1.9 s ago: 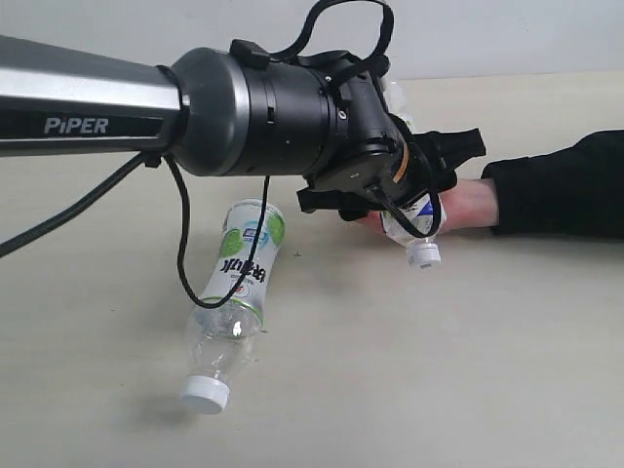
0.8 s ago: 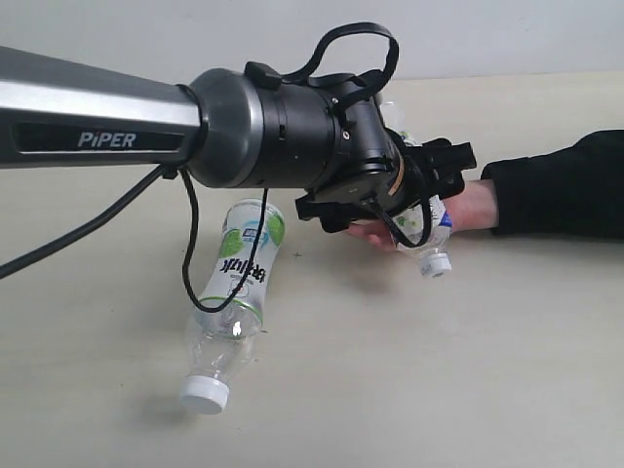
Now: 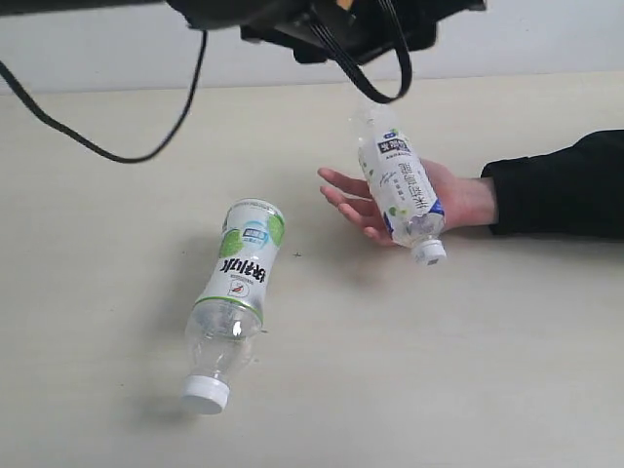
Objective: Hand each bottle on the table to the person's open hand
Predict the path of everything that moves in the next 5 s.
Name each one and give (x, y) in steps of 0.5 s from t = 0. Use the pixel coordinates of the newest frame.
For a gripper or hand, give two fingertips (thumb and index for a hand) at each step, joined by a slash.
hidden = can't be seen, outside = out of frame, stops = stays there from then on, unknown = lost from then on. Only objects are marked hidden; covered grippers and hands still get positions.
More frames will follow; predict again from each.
clear bottle with white and blue label: (400, 179) (375, 159) hidden hidden hidden hidden hidden hidden hidden hidden hidden
person's hand: (402, 152)/(319, 172) (394, 113)/(325, 152) (558, 6)/(554, 0) outside outside outside outside outside (389, 97)/(333, 115) (391, 94)/(331, 115) (394, 90)/(329, 115)
robot's left gripper: (364, 40)/(434, 30) (269, 51)/(270, 51) (169, 176)/(169, 177) (87, 136)/(88, 137) (131, 74)/(131, 75) (150, 161)/(151, 162) (48, 203)/(48, 204) outside outside (55, 130)/(91, 146) (139, 225)/(189, 253)

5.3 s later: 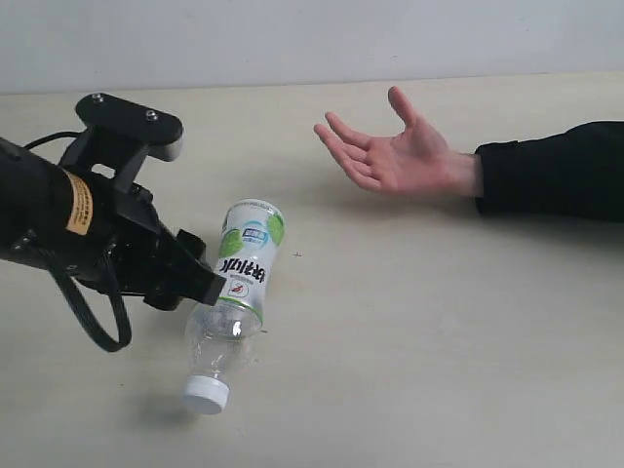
clear bottle with white and green label: (234, 300) (234, 300) (236, 301) (248, 304) (256, 305) (287, 241) (338, 135) (363, 152) (387, 169) (406, 185) (401, 184)
person's hand: (394, 90)/(329, 115) (394, 90)/(329, 116) (393, 91)/(327, 118) (391, 92)/(327, 120) (389, 94)/(323, 125) (385, 99)/(319, 133) (380, 105)/(318, 142) (391, 124)/(322, 161) (401, 144)/(326, 180) (409, 159)/(329, 195) (405, 155)/(327, 184)
robot's left gripper: (154, 260)/(209, 290) (172, 223)/(256, 262) (211, 274)/(288, 314) (230, 280)/(306, 315) (236, 291)/(305, 321) (253, 219)/(302, 248) (324, 150)/(387, 146) (397, 170)/(458, 149) (397, 207)/(452, 187) (386, 205)/(456, 184) (379, 201)/(458, 181)

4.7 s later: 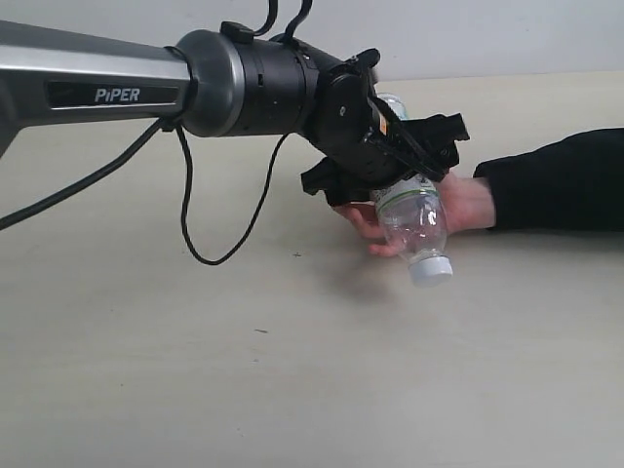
clear bottle with white and green label: (406, 187) (398, 181) (458, 23) hidden hidden hidden hidden hidden hidden hidden hidden
person's hand: (409, 160)/(330, 195) (402, 152)/(325, 177) (466, 4)/(382, 31) outside outside outside outside outside outside outside outside
robot's left gripper: (382, 206)/(460, 182) (379, 173)/(463, 152) (419, 41)/(420, 41) (369, 111)/(370, 112) (325, 192)/(326, 193) (319, 204)/(320, 205) (74, 213)/(75, 213) outside outside outside outside

